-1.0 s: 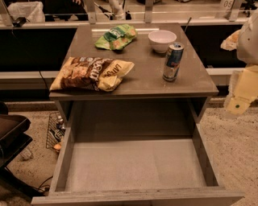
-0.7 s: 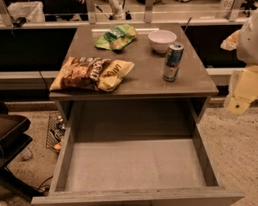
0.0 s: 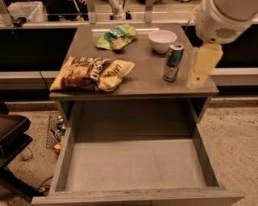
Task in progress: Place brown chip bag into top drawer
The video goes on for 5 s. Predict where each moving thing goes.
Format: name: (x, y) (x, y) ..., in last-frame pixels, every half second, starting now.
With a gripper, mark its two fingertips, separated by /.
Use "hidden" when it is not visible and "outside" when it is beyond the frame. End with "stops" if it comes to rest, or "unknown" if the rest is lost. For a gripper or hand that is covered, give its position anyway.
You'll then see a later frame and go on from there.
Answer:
robot gripper with yellow fingers: (193, 86)/(191, 17) (167, 70)/(167, 5) (154, 63)/(155, 2) (128, 69)/(130, 9) (99, 78)/(100, 21) (89, 89)/(91, 38) (85, 94)/(88, 51) (84, 95)/(86, 63) (83, 95)/(85, 74) (82, 95)/(84, 75) (89, 92)/(91, 73)

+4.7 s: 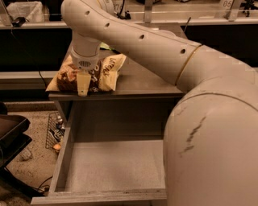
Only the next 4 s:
brown chip bag: (87, 74) (98, 76) (108, 77) (123, 85) (141, 104) (142, 116) (142, 120) (141, 123) (140, 135)
robot gripper with yellow fingers: (82, 95)/(84, 75) (92, 91)/(94, 73) (102, 87)/(103, 70) (116, 90)/(117, 74) (136, 109)/(138, 91) (138, 121)/(140, 105) (138, 125)/(140, 109) (137, 128)/(139, 107) (135, 136)/(137, 103)

